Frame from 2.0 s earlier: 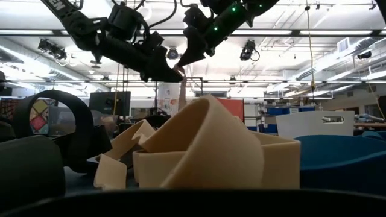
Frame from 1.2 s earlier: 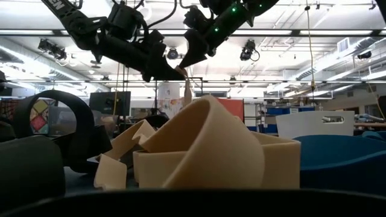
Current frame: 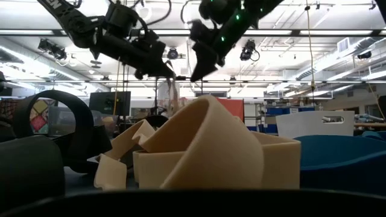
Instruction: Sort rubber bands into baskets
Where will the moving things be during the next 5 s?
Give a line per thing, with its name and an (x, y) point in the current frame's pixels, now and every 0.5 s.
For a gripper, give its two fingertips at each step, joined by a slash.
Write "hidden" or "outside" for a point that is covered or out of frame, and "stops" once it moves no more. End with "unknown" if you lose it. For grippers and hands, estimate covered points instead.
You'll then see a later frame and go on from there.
tan rubber band: (173, 88) (179, 52) (138, 91) (104, 110) (98, 113) (106, 122) (108, 125) (109, 126) (110, 127) (107, 121) (102, 114)
robot's left gripper: (176, 74)/(176, 74) (178, 46)/(178, 46) (141, 83)/(141, 83) (99, 94)/(99, 94) (91, 95)/(94, 96) (85, 93)/(96, 99) (105, 92)/(115, 96) (114, 112)/(121, 117) (113, 122)/(117, 128) (113, 122)/(113, 123) (108, 108)/(108, 108)
robot's right gripper: (192, 83)/(194, 83) (197, 107)/(201, 107) (197, 108)/(201, 110) (195, 106)/(198, 107) (186, 100)/(189, 103) (181, 100)/(181, 101) (169, 140)/(170, 139) (174, 143)/(175, 142) stops

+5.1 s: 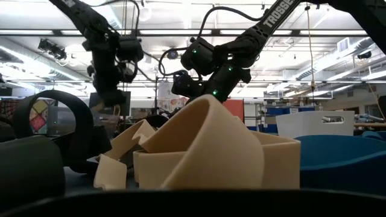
tan rubber band: (101, 113) (92, 111) hidden hidden hidden hidden hidden hidden hidden hidden hidden
tan rubber band: hidden hidden hidden (176, 103) (179, 92) (188, 90) (184, 91) (184, 92) (160, 89) (119, 93) (108, 97)
robot's left gripper: (108, 104)/(108, 104) (79, 105)/(80, 106) (76, 103)/(83, 111) (117, 92)/(125, 93) (162, 78)/(165, 76) (172, 79)/(173, 79) (172, 80)/(173, 80) (173, 78)/(173, 78) (165, 76)/(165, 76) (121, 70)/(121, 70) (99, 81)/(99, 81)
robot's right gripper: (176, 142)/(177, 142) (176, 142)/(176, 142) (176, 138)/(176, 137) (173, 91)/(173, 91) (174, 75)/(174, 75) (176, 75)/(176, 75) (172, 71)/(172, 71) (173, 72)/(173, 73) (177, 77)/(181, 77) (200, 104)/(204, 103) (203, 120)/(206, 121)

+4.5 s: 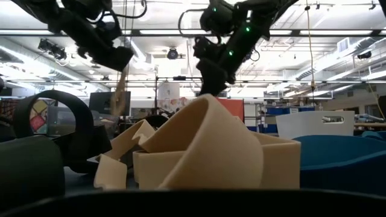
tan rubber band: (119, 93) (108, 97) (96, 101) (95, 103) (94, 106) (82, 122) (76, 127) stops
wide tan rubber band: (199, 146) (199, 146) (199, 146) (199, 146) (207, 146) stops
robot's left gripper: (121, 70)/(121, 70) (99, 81)/(99, 81) (91, 87)/(94, 88) (84, 87)/(94, 89) (73, 91)/(87, 94) (75, 94)/(88, 97) (91, 90)/(103, 91) (136, 86)/(142, 84) (172, 103)/(175, 103) (180, 113)/(182, 114) (188, 102)/(189, 104)
robot's right gripper: (200, 104)/(204, 103) (203, 120)/(206, 121) (198, 115)/(201, 116) (201, 118)/(204, 119) (232, 143)/(234, 142) (229, 139)/(231, 137) (239, 143)/(238, 141) (245, 136)/(242, 136) (244, 142)/(241, 140) (231, 135)/(231, 135) (194, 93)/(194, 93)

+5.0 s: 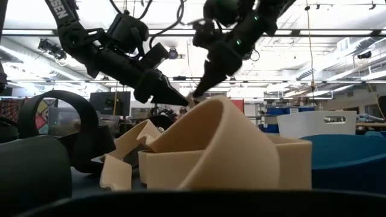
tan rubber band: (194, 105) (183, 104) (168, 102) (139, 101) (111, 100) (95, 104) (94, 108) (81, 121) (77, 124) stops
robot's left gripper: (188, 102)/(189, 104) (190, 99)/(190, 99) (181, 93)/(181, 94) (158, 80)/(158, 80) (115, 77)/(115, 77) (90, 95)/(92, 95) (73, 101)/(83, 104) (88, 97)/(101, 97) (106, 98)/(117, 97) (135, 87)/(141, 84) (141, 84)/(139, 76)
robot's right gripper: (194, 93)/(194, 93) (188, 83)/(188, 83) (196, 89)/(197, 88) (217, 102)/(219, 101) (246, 131)/(247, 128) (262, 145)/(263, 142) (264, 120)/(265, 120) (270, 101)/(271, 104) (288, 109)/(287, 109) (246, 80)/(241, 90) (201, 101)/(201, 107)

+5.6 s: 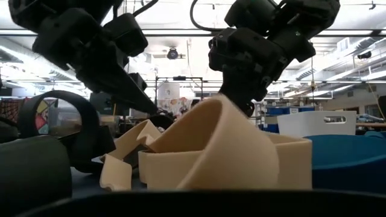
tan rubber band: hidden hidden hidden (142, 89) (132, 77) (102, 94) (90, 105) (70, 118) (69, 121) stops
wide tan rubber band: (210, 146) (208, 147) (198, 148) (182, 149) (173, 155) stops
robot's left gripper: (156, 112)/(146, 102) (150, 155)/(136, 150) (145, 151)/(144, 150) (148, 79)/(147, 79) (126, 57)/(127, 57) (96, 82)/(98, 82) (83, 94)/(86, 94) (76, 95)/(86, 97) (101, 98)/(107, 95) (58, 106)/(63, 100) (4, 117)/(1, 113)
robot's right gripper: (207, 118)/(208, 123) (206, 119)/(208, 124) (207, 122)/(208, 126) (206, 123)/(207, 125) (207, 124)/(208, 126) (213, 131)/(214, 132) (221, 141)/(222, 141) (222, 141)/(222, 142) (221, 140)/(221, 141) (220, 140)/(221, 140) (218, 138)/(219, 138)

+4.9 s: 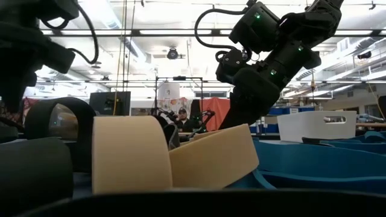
gray rubber band: (6, 134) (6, 134) (7, 134) (8, 134) (21, 109) (42, 88) (71, 86) (87, 92) hidden hidden hidden
robot's left gripper: (10, 112)/(9, 107) outside outside outside outside (54, 81)/(54, 81) (75, 81)/(75, 82) (89, 75)/(89, 76) (93, 87)/(93, 88) (92, 101)/(94, 103) (86, 93)/(92, 98)

